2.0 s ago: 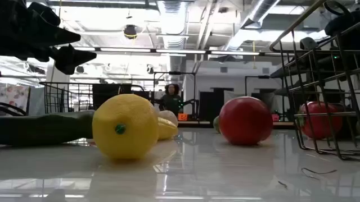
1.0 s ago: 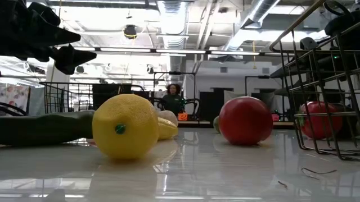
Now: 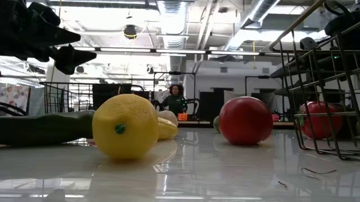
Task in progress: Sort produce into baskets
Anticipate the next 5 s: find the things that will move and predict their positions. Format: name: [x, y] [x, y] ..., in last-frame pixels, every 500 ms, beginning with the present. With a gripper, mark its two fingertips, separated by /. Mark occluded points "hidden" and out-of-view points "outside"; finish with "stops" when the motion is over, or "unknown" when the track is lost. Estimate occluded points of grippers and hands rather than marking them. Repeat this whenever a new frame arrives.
garlic bulb: [165, 122] [165, 122] [165, 122] [165, 122] [165, 122] [165, 122] [165, 122] [165, 122] [165, 122] [165, 122] [173, 123]
robot's left gripper: [95, 56]/[80, 40] [95, 57]/[81, 39] [96, 63]/[89, 37] [96, 65]/[92, 40] [97, 35]/[85, 11] [114, 59]/[108, 41] [116, 92]/[115, 85] [145, 90]/[144, 89] [121, 96]/[123, 97] [114, 122]/[115, 127] [119, 132]/[121, 135]
robot's right gripper: [269, 77]/[273, 94] [269, 77]/[273, 94] [269, 77]/[273, 94] [269, 77]/[273, 94] [266, 58]/[268, 76] [254, 57]/[255, 72] [241, 43]/[240, 58] [242, 44]/[239, 58] [248, 47]/[245, 61] [249, 44]/[245, 59] [249, 35]/[244, 52]

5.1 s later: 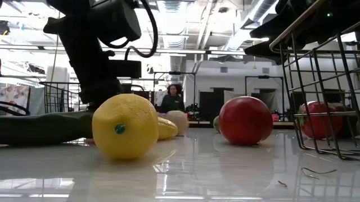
orange carrot: hidden [119, 61] [102, 93] hidden hidden hidden hidden hidden hidden hidden hidden
red chili pepper: hidden hidden hidden hidden hidden hidden hidden [111, 65] [100, 64] [93, 76] hidden
garlic bulb: [175, 123] [191, 125] stops
robot's left gripper: [119, 130]/[120, 132] [113, 68]/[115, 68] [96, 68]/[104, 70] [116, 74]/[120, 68] [130, 98]/[133, 92] [152, 116]/[161, 112] [145, 127]/[150, 129] [146, 89]/[150, 88] [114, 57]/[120, 59] [102, 75]/[111, 79] [115, 78]/[126, 80]
robot's right gripper: [250, 35]/[245, 52] [249, 36]/[245, 53] [248, 32]/[244, 50] [248, 34]/[244, 51] [248, 34]/[244, 51] [249, 36]/[245, 53] [249, 35]/[245, 53] [251, 35]/[245, 50] [245, 26]/[240, 37] [240, 30]/[234, 41] [240, 30]/[234, 41]

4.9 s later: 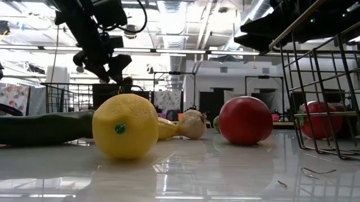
robot's left gripper: [111, 82]/[122, 85] [136, 80]/[145, 80] [129, 92]/[137, 94] [131, 101]/[139, 104] [140, 101]/[146, 104] [155, 93]/[165, 96] [154, 110]/[159, 117] [161, 114]/[164, 118] [160, 127]/[162, 130] [165, 117]/[165, 117] [158, 109]/[159, 110]
robot's right gripper: [240, 29]/[234, 41] [245, 30]/[235, 42] [248, 29]/[236, 41] [247, 26]/[236, 39] [248, 26]/[236, 39] [247, 25]/[236, 38] [250, 25]/[237, 39] [250, 24]/[237, 38] [250, 24]/[237, 38] [250, 26]/[237, 39] [250, 28]/[237, 41]

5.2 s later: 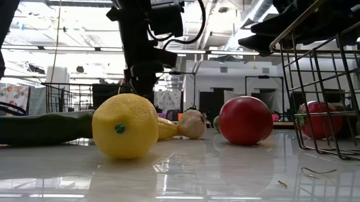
small dark vegetable: hidden hidden [150, 103] [133, 95] [105, 82] hidden hidden hidden hidden hidden hidden
green cucumber: [45, 128] [45, 128] [45, 128] [45, 128] [45, 128] [45, 128] [45, 128] [45, 128] [45, 128] [57, 105] [71, 76]
yellow corn cob: [157, 128] [157, 128] [157, 128] [157, 128] [157, 128] [157, 128] [157, 128] [157, 128] [157, 128] [154, 128] [150, 127]
robot's left gripper: [147, 109]/[149, 111] [142, 120]/[144, 126] [141, 127]/[142, 129] [138, 61]/[143, 63] [110, 63]/[118, 66] [133, 50]/[139, 42] [112, 29]/[115, 1] [72, 93]/[74, 82] [71, 109]/[73, 107] [74, 128]/[75, 131] [85, 91]/[87, 90]
robot's right gripper: [251, 30]/[238, 43] [255, 26]/[240, 40] [253, 28]/[239, 41] [253, 27]/[239, 40] [252, 21]/[238, 36] [253, 25]/[239, 39] [245, 37]/[233, 49] [244, 37]/[231, 50] [256, 27]/[237, 44] [259, 25]/[238, 43] [258, 25]/[238, 43]

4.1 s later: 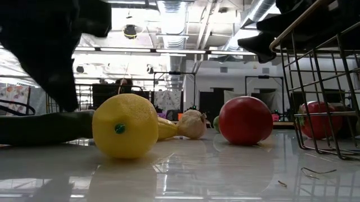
green cucumber: [45, 128] [60, 99] [74, 70] [89, 41] hidden hidden hidden hidden hidden hidden hidden
yellow corn cob: [157, 128] [153, 128] [149, 127] [145, 127] stops
green lime: [223, 124] [223, 124] [223, 124] [223, 124] [223, 124] [223, 124] [223, 124] [223, 122] [236, 82] [292, 27] hidden
robot's left gripper: [73, 112]/[76, 111] [73, 133]/[73, 137] [94, 69]/[97, 67] [101, 42]/[107, 44] [112, 51]/[124, 54] [142, 57]/[151, 54] [147, 62]/[153, 61] [146, 62]/[151, 63] [143, 52]/[147, 49] [135, 40]/[140, 36] [134, 38]/[138, 33]
robot's right gripper: [257, 26]/[238, 43] [258, 25]/[238, 43] [258, 25]/[238, 42] [258, 25]/[238, 42] [259, 28]/[239, 45] [233, 60]/[228, 68] [225, 105]/[222, 106] [224, 129]/[218, 125] [224, 90]/[220, 93] outside/[293, 26] outside/[329, 57]

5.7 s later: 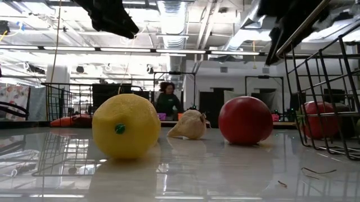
yellow pear: hidden hidden hidden hidden [268, 32] [344, 35] [358, 131] hidden hidden hidden hidden
robot's left gripper: [134, 38]/[138, 33] [133, 38]/[137, 35] [129, 43]/[133, 40] [129, 44]/[132, 41] [129, 44]/[132, 40] [129, 44]/[133, 40] [129, 44]/[132, 40] [128, 45]/[132, 40] [129, 44]/[132, 40] [125, 53]/[127, 51] [125, 53]/[127, 51]
robot's right gripper: [271, 65]/[265, 68] [254, 108]/[249, 104] [259, 121]/[251, 118] [265, 124]/[258, 121] [266, 14]/[251, 31] outside/[323, 35] [308, 35]/[293, 49] [310, 74]/[291, 80] [264, 85]/[255, 86] [246, 120]/[237, 118] [257, 127]/[250, 125]

